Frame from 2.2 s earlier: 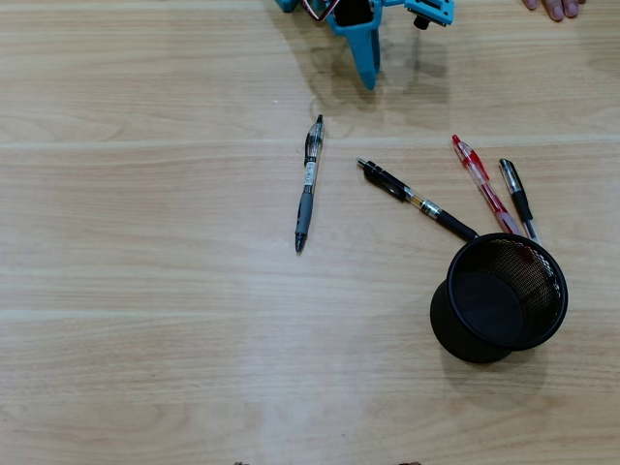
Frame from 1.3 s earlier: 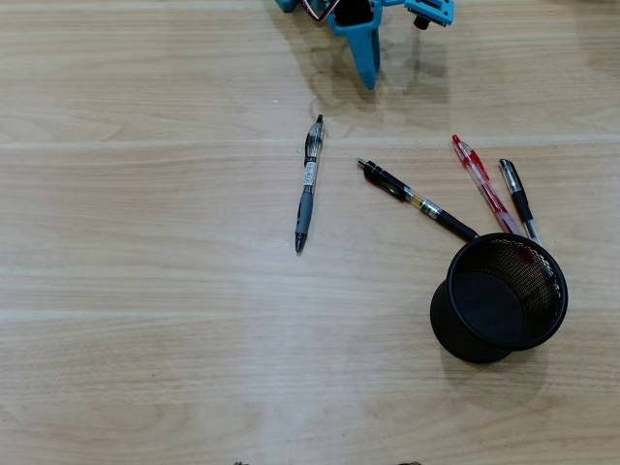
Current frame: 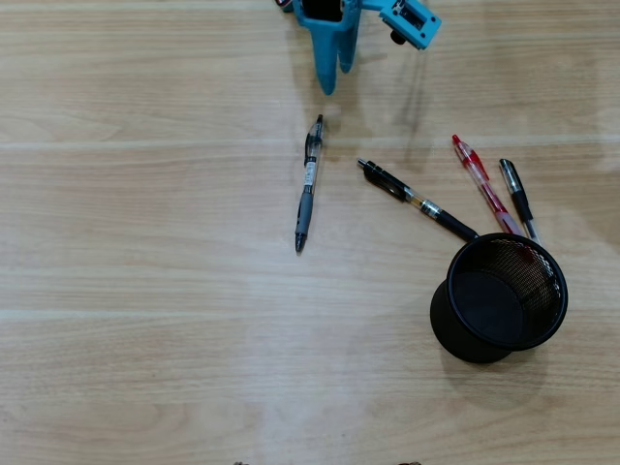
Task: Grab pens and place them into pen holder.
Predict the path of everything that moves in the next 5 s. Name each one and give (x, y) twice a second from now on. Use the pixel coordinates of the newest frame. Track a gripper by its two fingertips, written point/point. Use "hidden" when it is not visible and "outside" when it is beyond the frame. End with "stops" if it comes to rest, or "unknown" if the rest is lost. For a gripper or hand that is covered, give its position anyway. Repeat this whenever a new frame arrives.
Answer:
grey-grip click pen: (310, 184) (310, 184) hidden hidden (471, 194) (571, 233) (513, 292) (509, 319) (509, 324) (497, 325) (497, 325)
black click pen: (422, 201) (422, 201) (422, 201) (422, 201) (422, 201) (422, 201) (422, 201) (422, 201) (422, 201) (425, 192) (446, 178)
red pen: (489, 192) (489, 192) (489, 192) (489, 192) (489, 192) hidden (489, 192) (489, 192) (489, 192) (492, 193) (503, 175)
clear capped pen with black grip: (528, 220) (528, 220) (528, 220) (528, 220) (528, 220) (528, 220) hidden (528, 220) (528, 220) (533, 231) (561, 204)
gripper: (348, 77)/(338, 91) (332, 159)/(297, 174) (328, 186)/(296, 198) (310, 198)/(305, 199) (544, 192)/(535, 195) (600, 238)/(592, 242) (539, 280)/(525, 285) (474, 154)/(454, 160) (416, 130)/(410, 148) (420, 167)/(410, 200) (426, 178)/(424, 183)

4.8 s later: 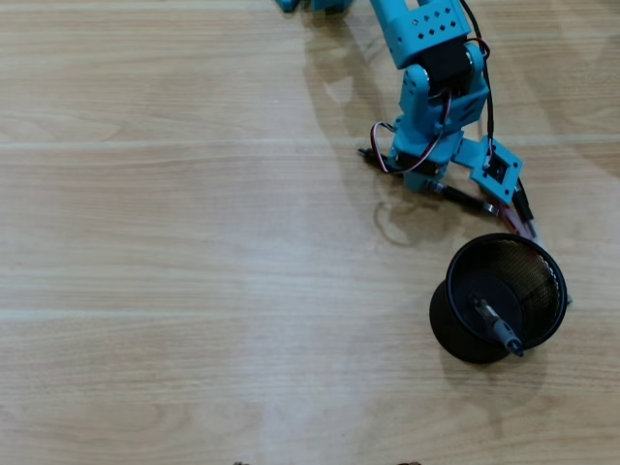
black click pen: (428, 182) (472, 171) (539, 208) (533, 262) (522, 319) stops
red pen: (495, 195) (514, 144) (514, 144) (514, 144) (514, 144) (514, 144) (514, 144) (523, 146) (531, 148) (538, 172) (545, 232)
clear capped pen with black grip: (539, 241) (595, 147) stops
gripper: (423, 174)/(421, 182) (467, 172)/(466, 177) (531, 237)/(520, 240) (546, 263)/(531, 270) (559, 239)/(539, 246) (487, 86)/(480, 97) (501, 63)/(472, 76) (533, 118)/(506, 128) (546, 135)/(522, 145) (531, 149)/(526, 151) (612, 238)/(606, 241)

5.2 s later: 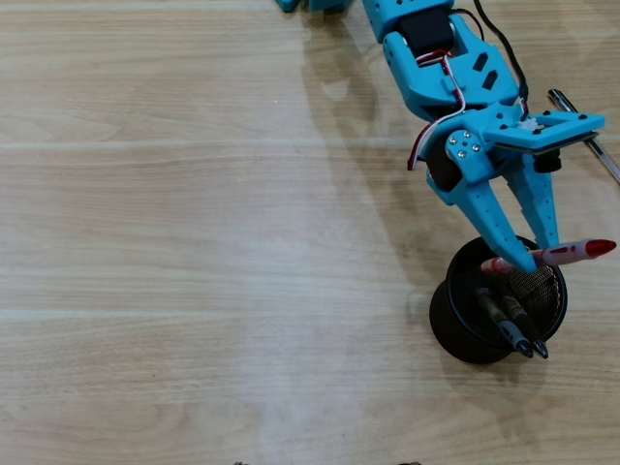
red pen: (548, 256) (528, 290) stops
clear capped pen with black grip: (595, 147) (595, 147) (595, 147) (595, 147) (595, 147) (595, 147) (588, 147) (589, 160) (571, 219) (545, 254) (541, 260)
gripper: (551, 266)/(543, 268) (551, 268)/(529, 277) outside outside/(617, 154) (610, 146)/(592, 167) (610, 135)/(595, 156) (585, 125)/(579, 133) (574, 157)/(571, 161) (567, 191)/(559, 194) (547, 228)/(539, 233) (533, 239)/(525, 244)

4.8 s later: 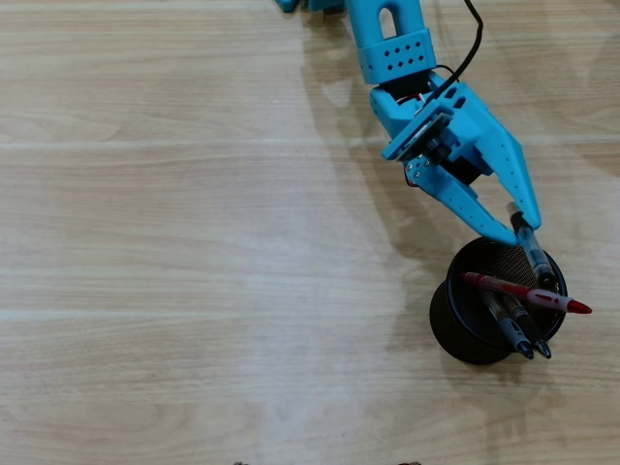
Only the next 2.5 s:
clear capped pen with black grip: (532, 247) (555, 280) (544, 304) (533, 328) (503, 332) (500, 335)
gripper: (529, 232)/(521, 238) (550, 265)/(542, 268) (562, 275)/(554, 279) (539, 314)/(529, 318) (548, 307)/(521, 315) (353, 85)/(345, 97)

